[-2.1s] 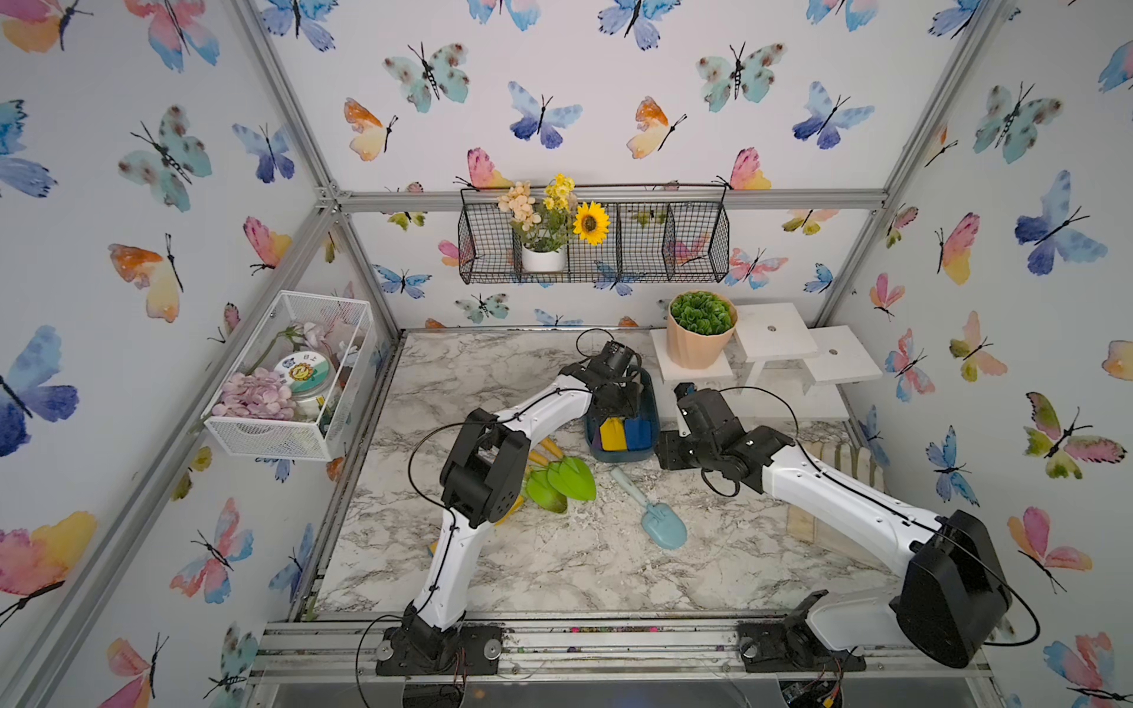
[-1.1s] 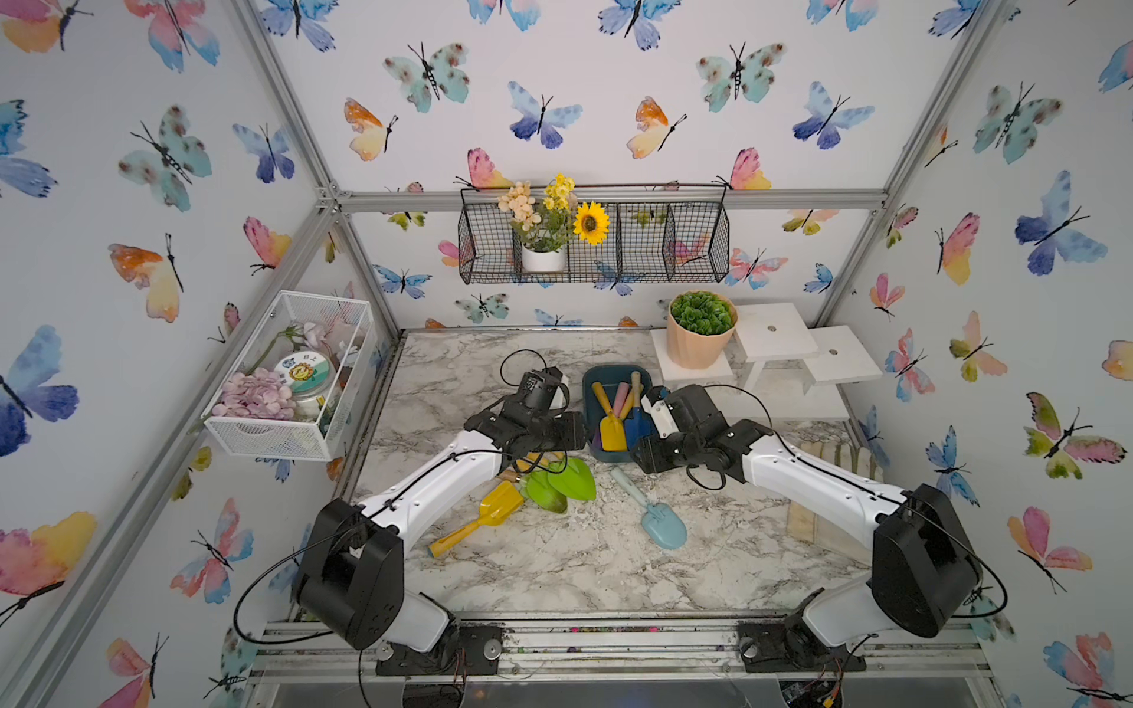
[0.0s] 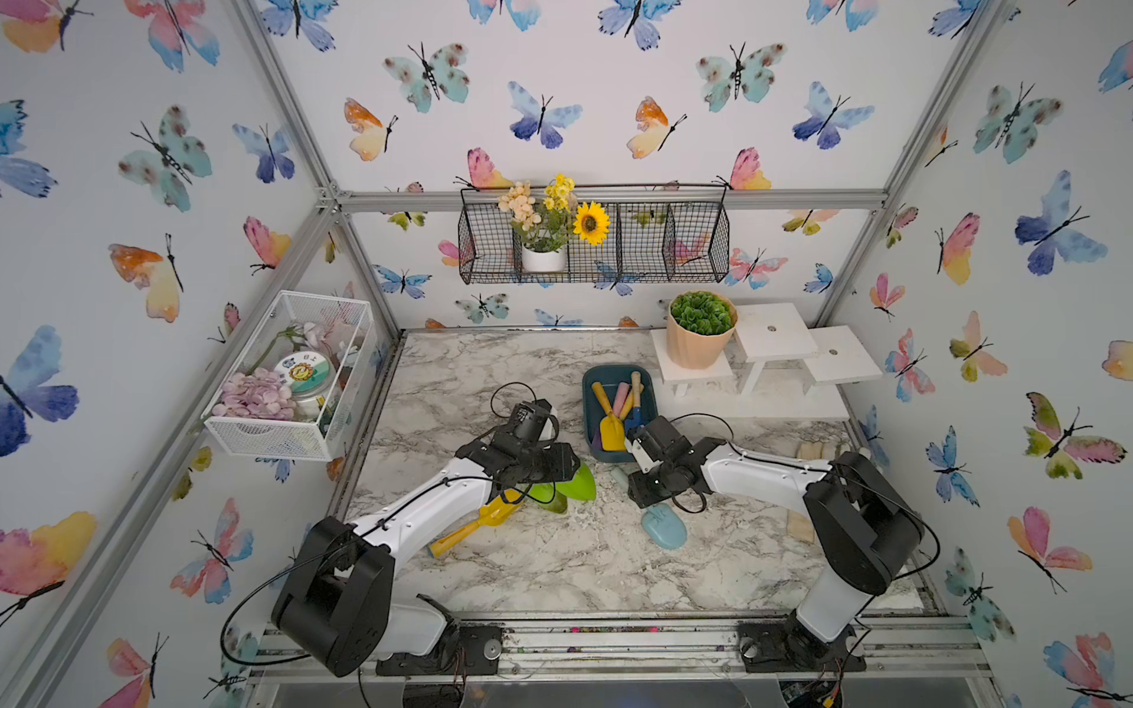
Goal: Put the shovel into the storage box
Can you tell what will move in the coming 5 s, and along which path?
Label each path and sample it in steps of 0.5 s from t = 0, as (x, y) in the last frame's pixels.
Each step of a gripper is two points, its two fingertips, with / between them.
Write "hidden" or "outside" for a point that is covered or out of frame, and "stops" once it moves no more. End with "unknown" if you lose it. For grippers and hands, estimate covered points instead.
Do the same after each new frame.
light blue shovel: (653, 513) (653, 513) (651, 515) (639, 487) (609, 441) (615, 413) (622, 413) (629, 415) stops
left gripper: (568, 478)/(579, 462) (568, 478)/(579, 462) (566, 481)/(576, 465) (556, 468)/(566, 452) (556, 447)/(567, 431) (559, 443)/(570, 427) (559, 446)/(570, 430) (559, 448)/(570, 432) (557, 455)/(568, 439) (549, 457)/(560, 443) (528, 465)/(539, 451)
right gripper: (632, 501)/(643, 490) (632, 504)/(646, 496) (637, 505)/(647, 499) (628, 480)/(639, 475) (599, 434)/(609, 429) (605, 403)/(616, 399) (613, 401)/(624, 398) (620, 400)/(632, 397) (621, 404)/(636, 400) (622, 409)/(637, 403) (624, 419)/(627, 403)

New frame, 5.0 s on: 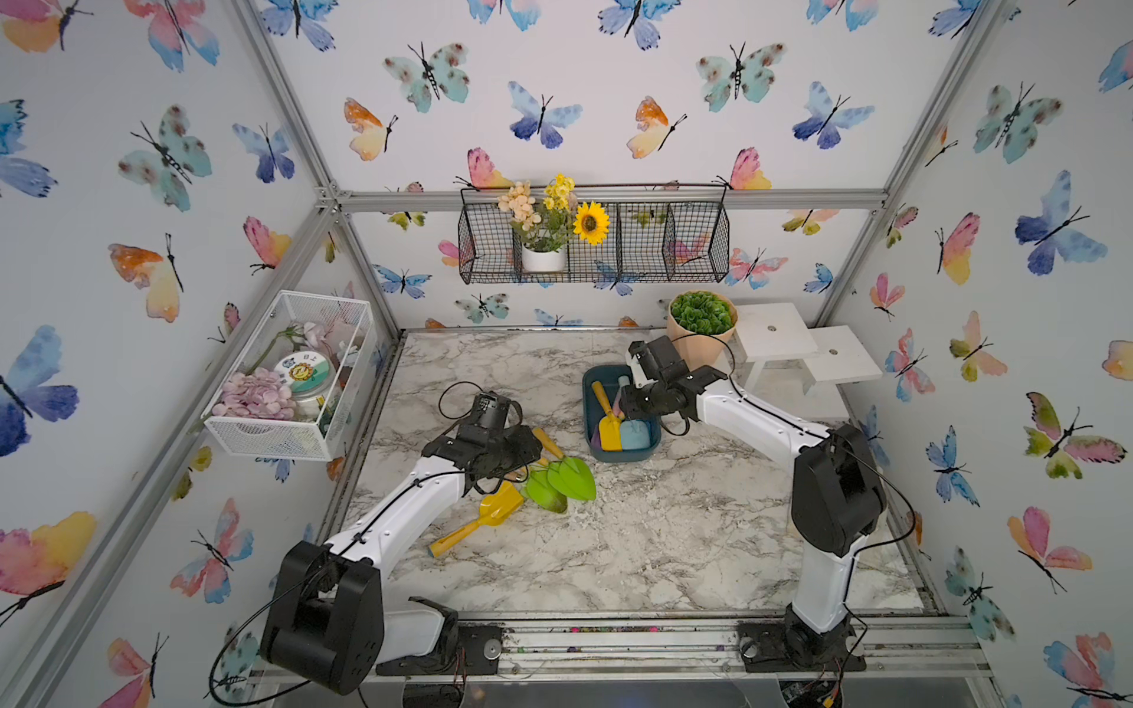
yellow plastic shovel: (483, 515) (483, 515) (483, 515) (483, 515) (483, 515) (487, 519) (483, 527) (485, 519) (522, 458) (556, 443) (589, 427)
left gripper: (529, 464)/(540, 450) (510, 483)/(522, 471) (490, 501)/(503, 489) (464, 540)/(478, 529) (450, 549)/(466, 543) (450, 536)/(464, 529) (450, 531)/(464, 522) (450, 520)/(466, 510) (498, 455)/(513, 442) (537, 433)/(552, 425) (577, 412)/(590, 407)
right gripper: (625, 418)/(628, 402) (618, 434)/(612, 418) (611, 449)/(605, 433) (604, 464)/(595, 448) (602, 464)/(593, 448) (602, 464)/(593, 448) (604, 464)/(595, 448) (607, 460)/(598, 444) (614, 448)/(607, 432) (626, 448)/(619, 432) (637, 449)/(630, 432)

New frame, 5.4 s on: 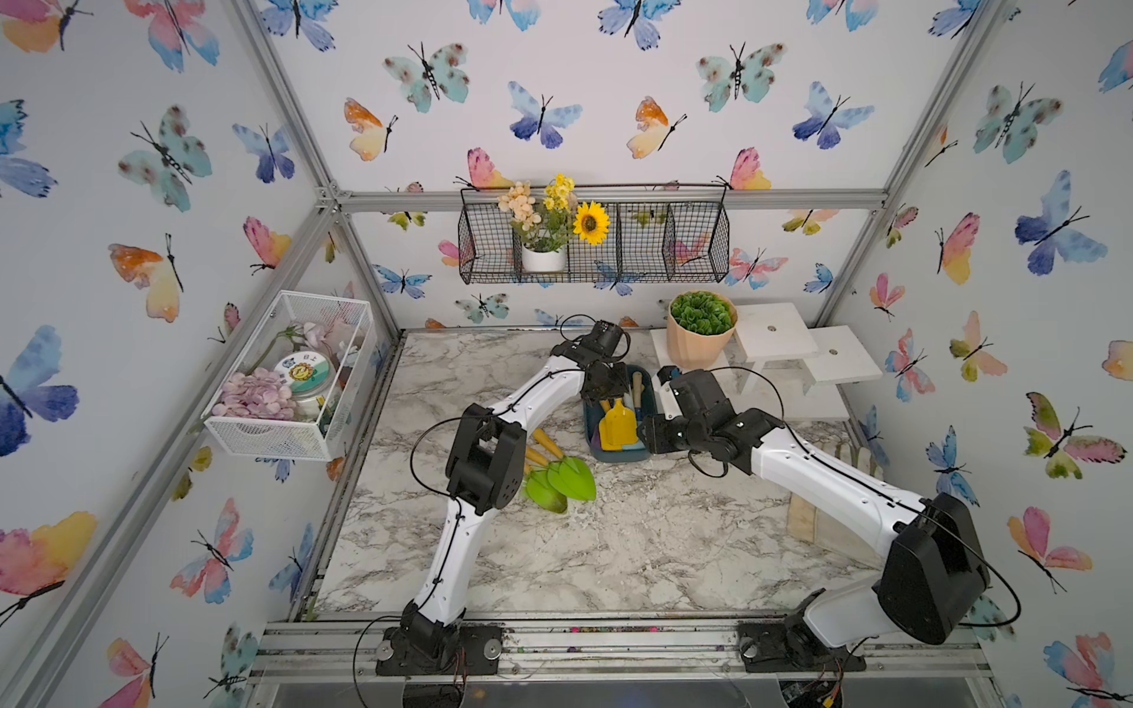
left gripper: (609, 395)/(621, 393) (603, 402)/(618, 397) (593, 408)/(611, 401) (574, 423)/(590, 415) (544, 443)/(561, 433) (501, 479)/(521, 466) (484, 494)/(505, 478) (484, 491)/(504, 476) stops
right gripper: (646, 450)/(639, 432) (646, 452)/(639, 434) (646, 453)/(639, 435) (637, 449)/(630, 431) (626, 445)/(619, 428) (612, 447)/(605, 431) (607, 449)/(600, 433) stops

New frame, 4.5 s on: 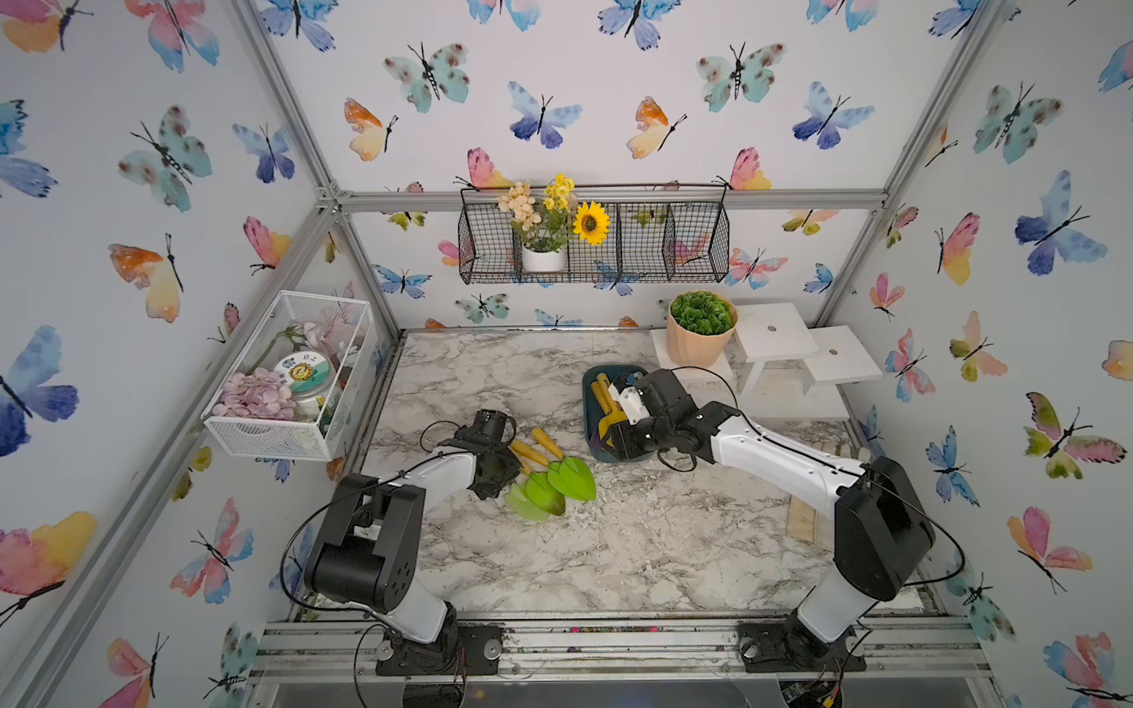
pale green shovel with wooden handle: (517, 492) (512, 495) (509, 497) (503, 503) (508, 475) (547, 432) (586, 406) (600, 412) stops
left gripper: (492, 483)/(505, 474) (490, 485)/(501, 477) (488, 487)/(498, 478) (481, 489)/(493, 482) (490, 462)/(502, 455) (533, 419)/(546, 414) (575, 394)/(587, 390) (591, 398)/(603, 394) (591, 402)/(608, 398) (585, 406)/(604, 399) (575, 404)/(595, 396)
right gripper: (611, 455)/(604, 439) (612, 456)/(605, 440) (612, 457)/(605, 441) (612, 457)/(605, 441) (612, 452)/(605, 436) (614, 451)/(607, 435) (628, 454)/(621, 438) stops

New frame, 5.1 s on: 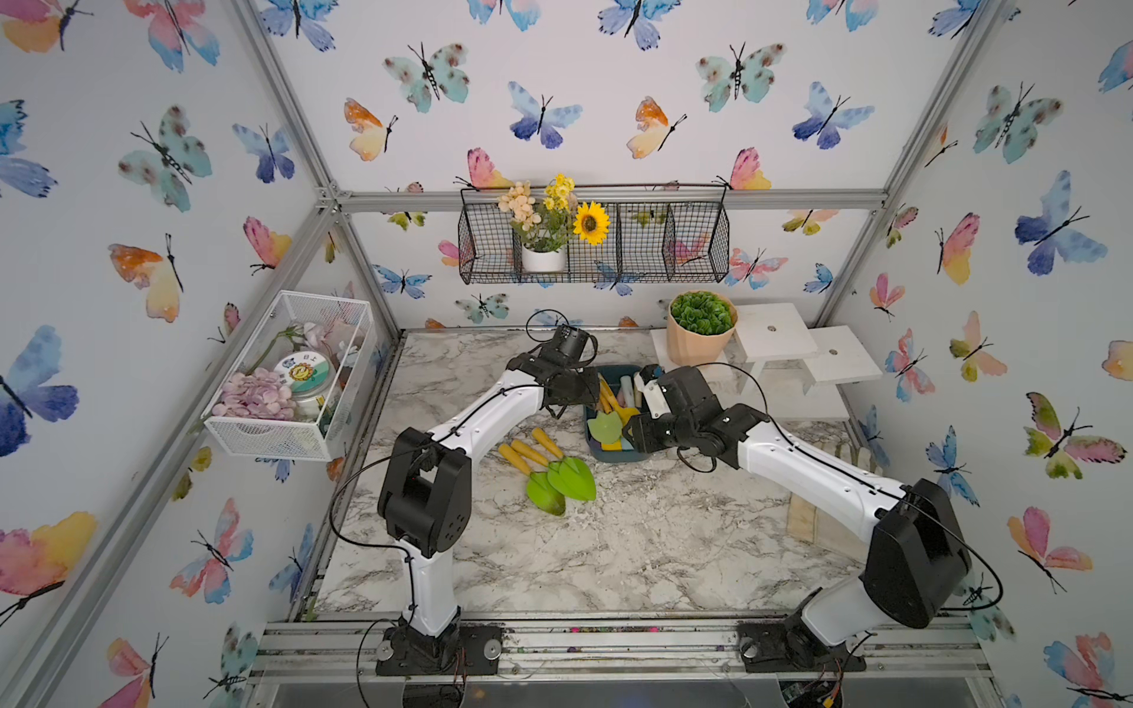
green shovel with yellow handle: (536, 483) (536, 483) (536, 483) (536, 483) (536, 483) (531, 484) (525, 490) (532, 471) (549, 437) (579, 412) (590, 407)
left gripper: (574, 404)/(593, 395) (542, 430)/(562, 420) (515, 455)/(536, 443) (502, 469)/(523, 456) (503, 473)/(522, 460) (506, 470)/(518, 461) (505, 473)/(517, 466) (516, 455)/(528, 448) (534, 423)/(547, 416) (567, 395)/(580, 390) (579, 390)/(592, 386)
right gripper: (630, 450)/(623, 432) (620, 447)/(613, 431) (610, 448)/(602, 432) (604, 452)/(597, 436) (604, 453)/(597, 437) (604, 453)/(597, 437) (604, 453)/(597, 437) (607, 450)/(600, 435) (612, 446)/(605, 430) (629, 445)/(622, 429) (640, 448)/(633, 432)

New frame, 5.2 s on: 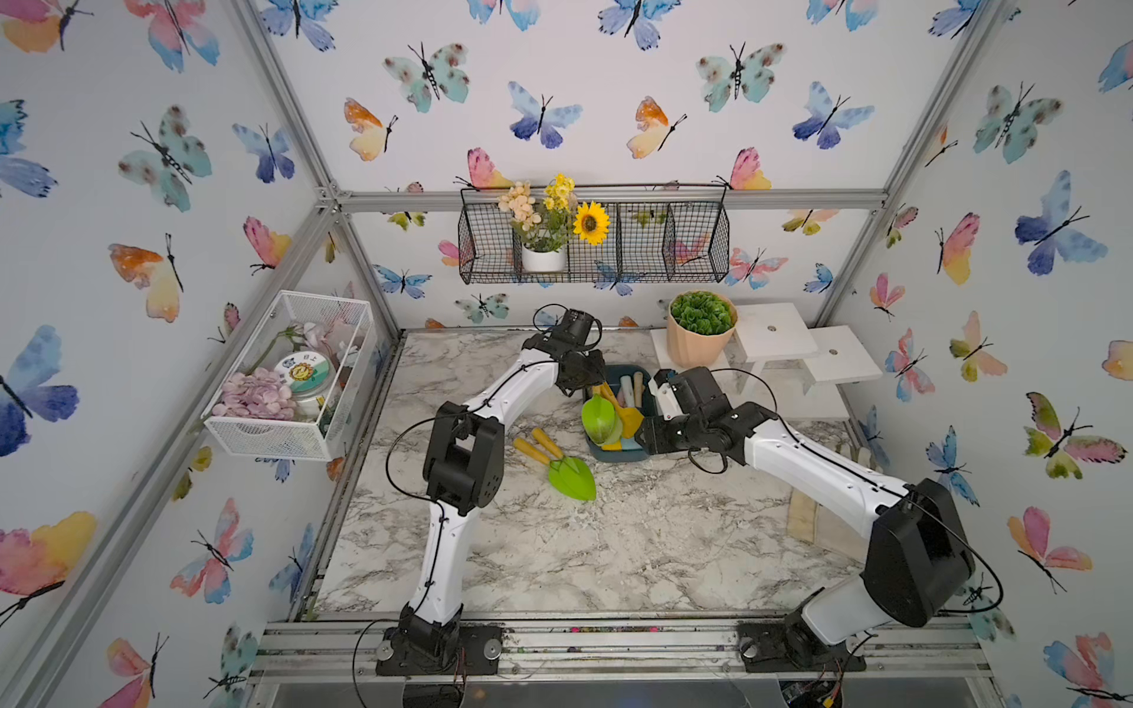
left gripper: (584, 388)/(597, 384) (588, 393)/(600, 389) (588, 395)/(602, 391) (584, 400)/(604, 395) (577, 403)/(598, 396) (584, 412)/(605, 404) (581, 411)/(601, 402) (550, 433)/(570, 423) (525, 454)/(545, 443) (515, 469)/(535, 458) (505, 484)/(525, 472)
right gripper: (644, 450)/(637, 434) (644, 450)/(637, 434) (644, 450)/(637, 434) (644, 450)/(637, 434) (644, 450)/(637, 434) (644, 450)/(637, 434) (643, 448)/(636, 432) (624, 444)/(617, 428) (602, 442)/(595, 427) (582, 447)/(574, 431) (561, 451)/(552, 435)

